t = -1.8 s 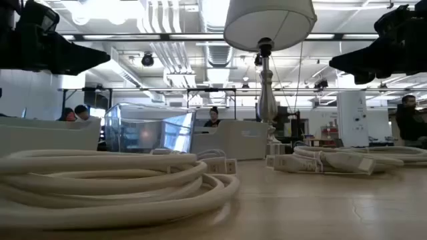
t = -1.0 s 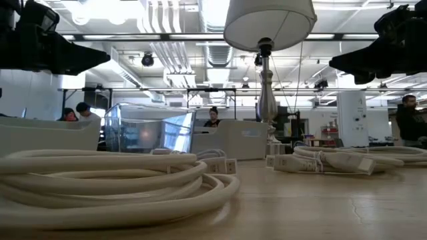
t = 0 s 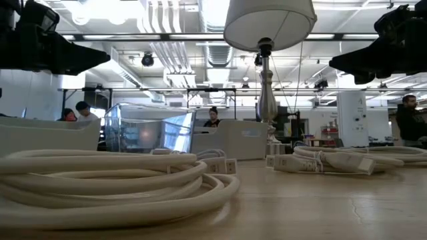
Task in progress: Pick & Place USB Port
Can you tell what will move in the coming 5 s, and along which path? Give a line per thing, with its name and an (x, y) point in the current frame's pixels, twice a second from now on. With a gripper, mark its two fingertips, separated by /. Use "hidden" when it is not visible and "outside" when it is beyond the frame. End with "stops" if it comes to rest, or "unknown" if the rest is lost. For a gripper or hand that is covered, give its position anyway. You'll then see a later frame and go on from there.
robot's left gripper: (107, 63)/(104, 61) (107, 63)/(104, 61) (107, 63)/(104, 61) (107, 63)/(104, 61) (107, 63)/(104, 61) (107, 63)/(104, 61) (107, 63)/(104, 61) (107, 63)/(104, 61) (107, 61)/(104, 61) (108, 57)/(104, 54) (107, 41)/(103, 34)
robot's right gripper: (332, 62)/(330, 64) (332, 62)/(330, 64) (332, 62)/(330, 64) (332, 62)/(330, 64) (332, 62)/(330, 64) (332, 62)/(330, 64) (332, 62)/(330, 64) (332, 62)/(330, 64) (330, 63)/(329, 63) (334, 29)/(332, 33) (342, 6)/(341, 10)

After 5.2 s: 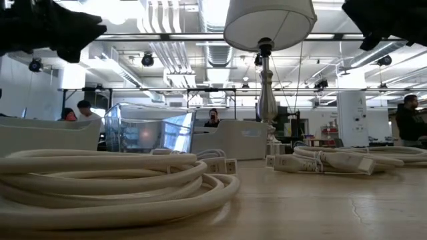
robot's left gripper: (109, 33)/(105, 25) (123, 19)/(118, 11) (114, 4)/outside (44, 47)/(7, 27) outside outside outside outside outside outside outside
robot's right gripper: outside/(343, 2) outside/(330, 11) (326, 9)/(318, 21) (327, 7)/(318, 19) outside/(319, 5) stops

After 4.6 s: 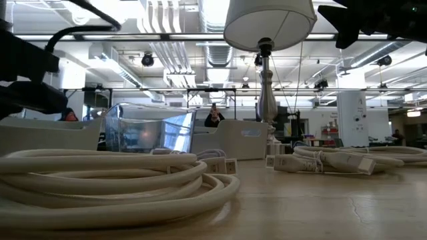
thick coiled white cable: hidden hidden (53, 12) (47, 38) (36, 81) (25, 118) (19, 127) stops
robot's left gripper: outside (18, 100)/(12, 100) (72, 23)/(69, 22) (65, 57)/(65, 57) (43, 95)/(43, 96) (19, 99)/(16, 105) (44, 84)/(38, 88) (129, 66)/(127, 59) (124, 134)/(119, 133) (144, 140)/(141, 135) (151, 163)/(150, 159)
robot's right gripper: outside/(318, 8) outside/(318, 8) outside/(317, 11) outside/(317, 11) outside/(317, 11) (325, 2)/(317, 14) (325, 2)/(317, 14) (325, 2)/(317, 14) (325, 2)/(317, 14) (325, 3)/(317, 14) (325, 7)/(316, 18)

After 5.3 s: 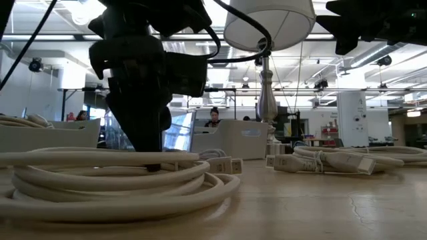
thick coiled white cable: (117, 185) (139, 161) (110, 133) (82, 104) (57, 84) (48, 93) (38, 103) (31, 112) (29, 115) stops
robot's left gripper: (158, 171)/(157, 167) (160, 154)/(160, 153) (122, 83)/(122, 83) (71, 63)/(71, 63) (68, 68)/(69, 68) (64, 71)/(64, 71) (49, 84)/(49, 84) (24, 102)/(24, 103) (25, 104)/(23, 108) (44, 87)/(40, 91) (44, 86)/(40, 89)
robot's right gripper: (324, 7)/(316, 18) (324, 7)/(316, 18) (324, 7)/(316, 18) (324, 8)/(316, 19) (324, 10)/(316, 21) (324, 10)/(316, 21) (324, 10)/(316, 22) (324, 10)/(316, 22) (324, 10)/(316, 22) (324, 10)/(316, 22) (307, 13)/(300, 25)

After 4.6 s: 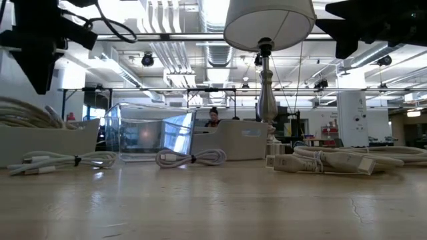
small bundled white USB cable: (63, 162) (63, 162) (63, 162) (63, 162) (61, 161) (41, 153) (121, 63) (139, 87) (135, 124) (136, 136) (138, 148)
robot's left gripper: (46, 85)/(42, 89) (47, 86)/(43, 89) (105, 69)/(107, 60) (87, 104)/(88, 99) (66, 152)/(67, 155) (49, 153)/(49, 153) (125, 66)/(125, 65) (138, 90)/(139, 91) (132, 126)/(133, 127) (132, 132)/(134, 134) (133, 111)/(135, 112)
robot's right gripper: (324, 9)/(316, 21) (296, 17)/(290, 29) (262, 60)/(258, 68) (246, 76)/(239, 84) (246, 74)/(239, 82) (248, 76)/(241, 85) stops

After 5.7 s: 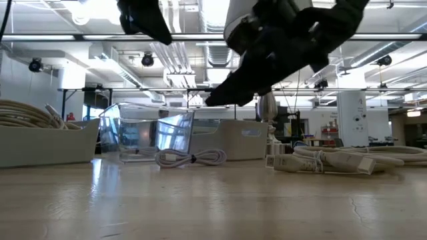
small bundled lavender USB cable: (191, 158) (191, 158) (191, 158) (191, 158) (191, 158) (205, 158) (229, 136) (254, 101) (246, 89) (238, 77) (236, 75)
robot's left gripper: (168, 43)/(169, 40) (169, 43)/(170, 40) (169, 43)/(170, 40) (169, 43)/(170, 40) (169, 43)/(171, 40) (170, 47)/(171, 44) (169, 49)/(169, 45) (168, 55)/(168, 51) (198, 54)/(198, 51) (210, 65)/(212, 56) (215, 60)/(218, 53)
robot's right gripper: (209, 98)/(205, 104) (203, 148)/(203, 147) (212, 134)/(211, 134) (197, 140)/(196, 135) (195, 169)/(193, 162) (206, 162)/(205, 161) (239, 153)/(238, 153) (255, 104)/(255, 104) (245, 76)/(245, 76) (236, 80)/(236, 80) (235, 79)/(235, 79)

